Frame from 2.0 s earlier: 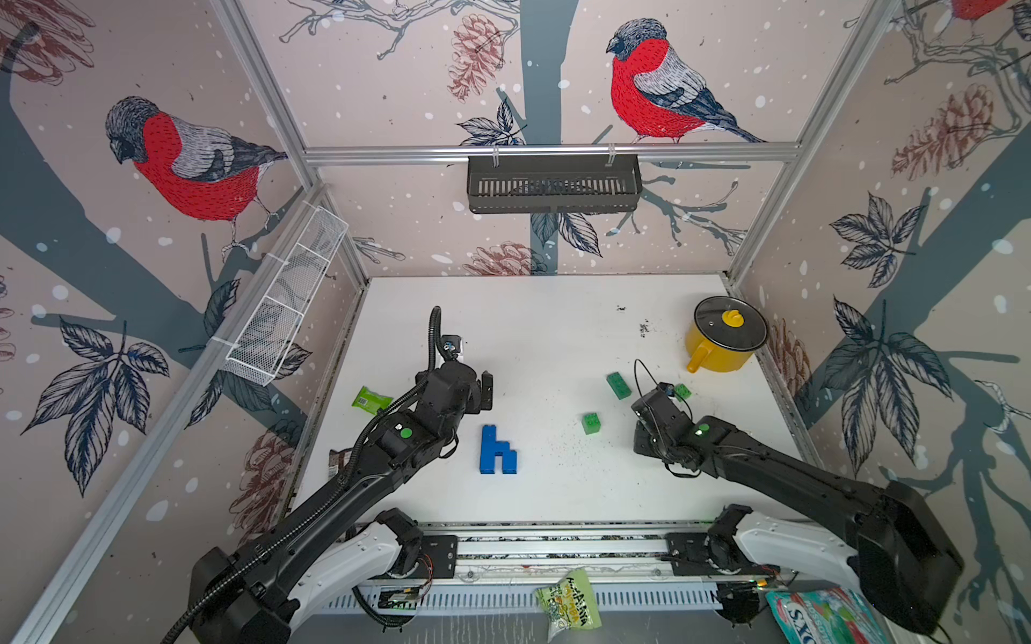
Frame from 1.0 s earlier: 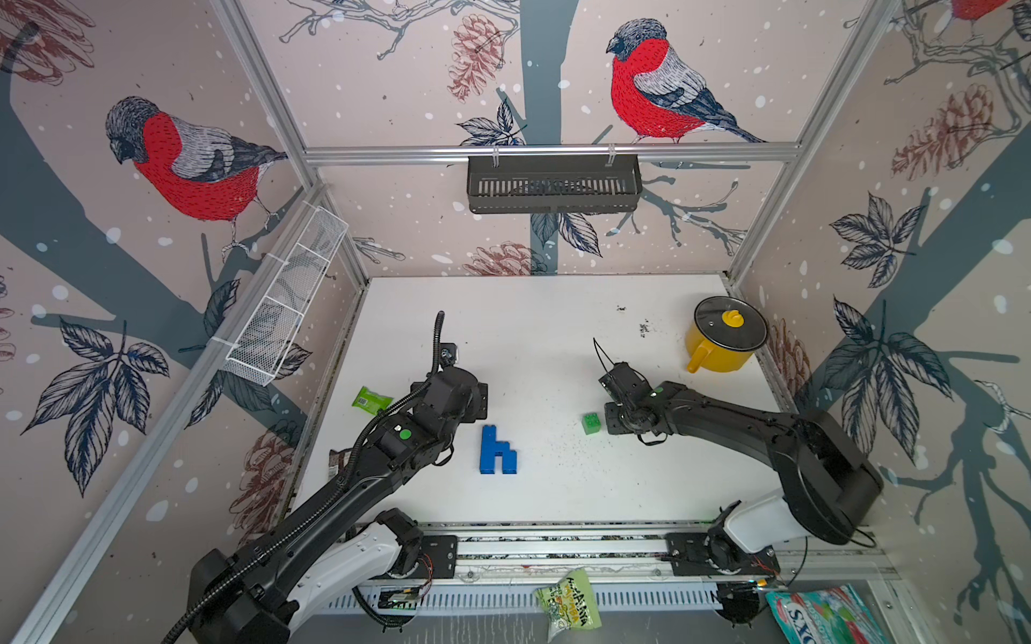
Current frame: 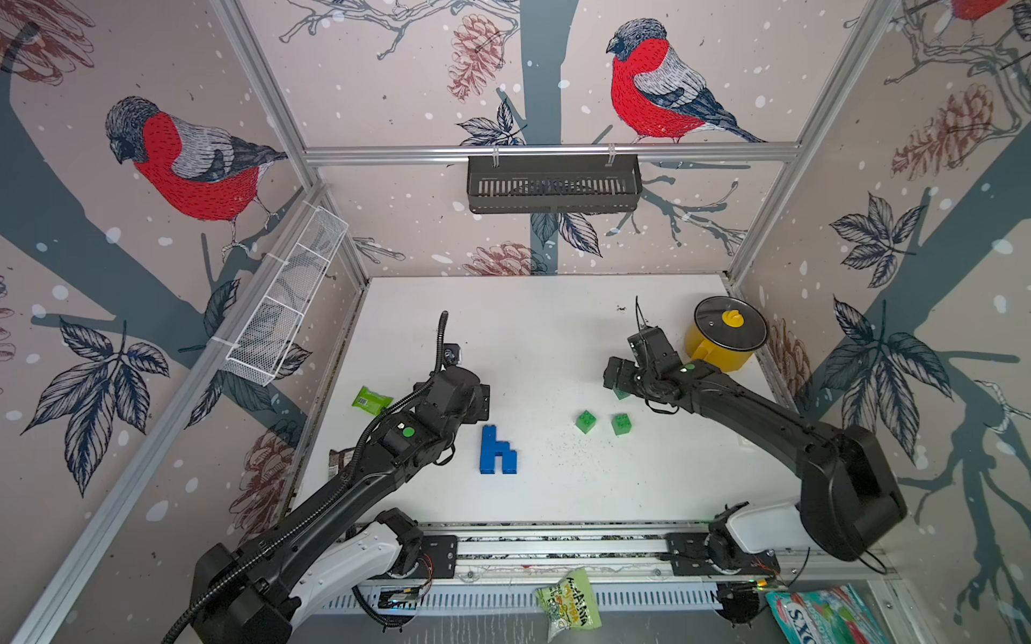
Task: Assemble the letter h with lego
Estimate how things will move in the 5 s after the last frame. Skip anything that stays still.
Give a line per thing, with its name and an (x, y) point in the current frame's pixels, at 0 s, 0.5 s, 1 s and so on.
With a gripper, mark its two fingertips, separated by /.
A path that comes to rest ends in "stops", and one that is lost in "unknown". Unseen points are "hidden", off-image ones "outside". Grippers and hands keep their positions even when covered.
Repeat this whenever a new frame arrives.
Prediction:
long dark green lego brick: (619, 385) (619, 385) (619, 385) (618, 384) (616, 382) hidden hidden hidden (599, 393) stops
robot's right gripper: (605, 374)/(642, 385) (597, 378)/(631, 395) (593, 378)/(625, 398) (597, 365)/(626, 386) (599, 373)/(626, 387) (599, 377)/(624, 386) (588, 390)/(615, 392) (582, 392)/(615, 393) (581, 369)/(619, 373) (580, 386)/(618, 394) (581, 389)/(615, 395)

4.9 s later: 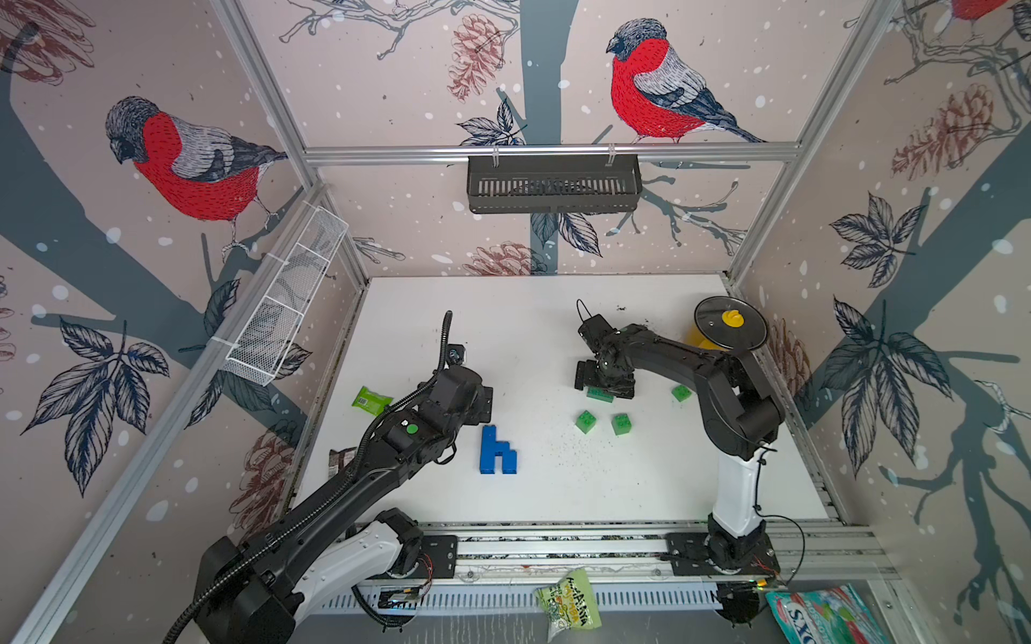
robot's right gripper: (580, 388)/(615, 395) (586, 390)/(612, 395) (590, 389)/(614, 392) (585, 391)/(612, 389) (582, 406)/(607, 399) (576, 417)/(600, 407) (571, 422)/(595, 412) (558, 431)/(582, 422) (572, 427)/(597, 419) stops

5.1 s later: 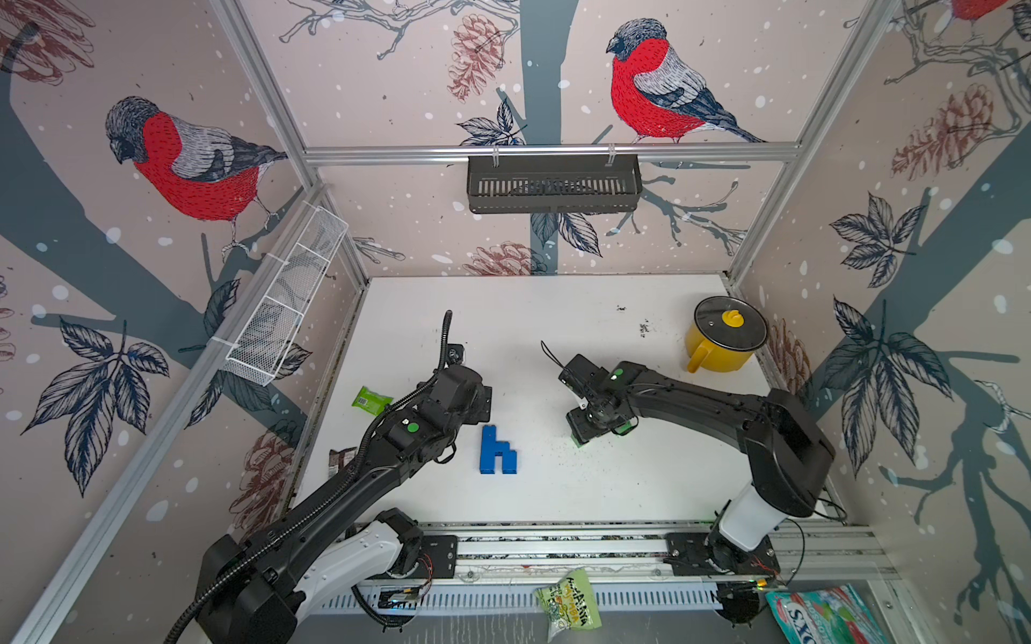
robot's right gripper: (576, 435)/(599, 423) (573, 434)/(596, 422) (574, 431)/(597, 419) (579, 435)/(603, 424) (575, 433)/(598, 422) (577, 426)/(600, 416) (586, 413)/(610, 406) (585, 411)/(610, 405) (580, 416)/(605, 410) (578, 427)/(603, 421) (567, 431)/(593, 424)

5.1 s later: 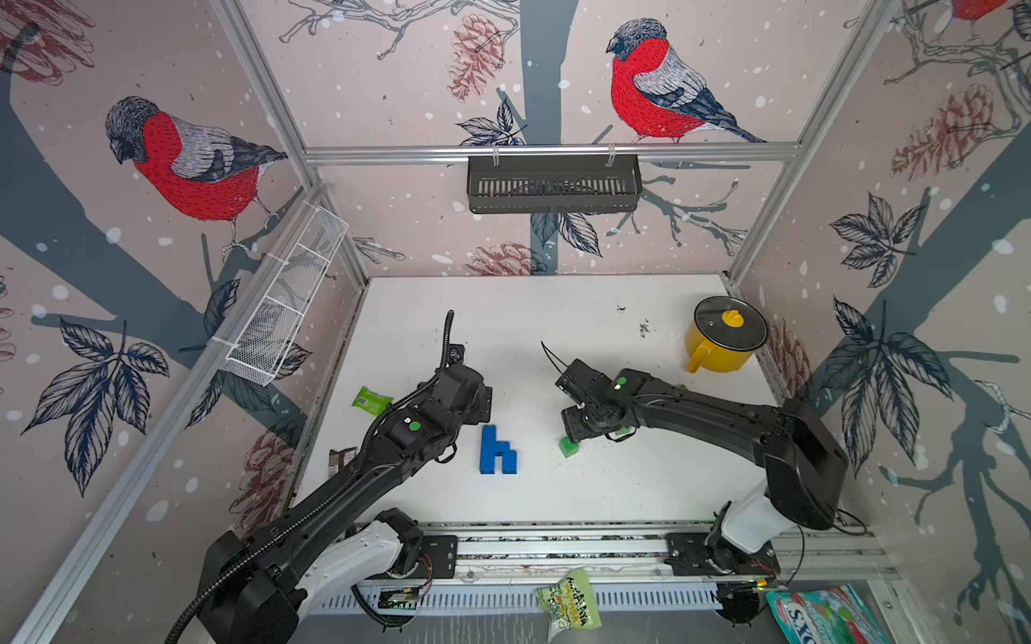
small green square lego brick: (569, 446) (569, 446) (570, 444) (572, 444) (572, 441) (577, 427) (593, 422) stops
robot's right gripper: (568, 431)/(593, 423) (563, 442)/(586, 429) (563, 442)/(585, 427) (567, 443)/(589, 430) (566, 442)/(589, 430) (572, 417)/(597, 409) (590, 418)/(616, 413) stops

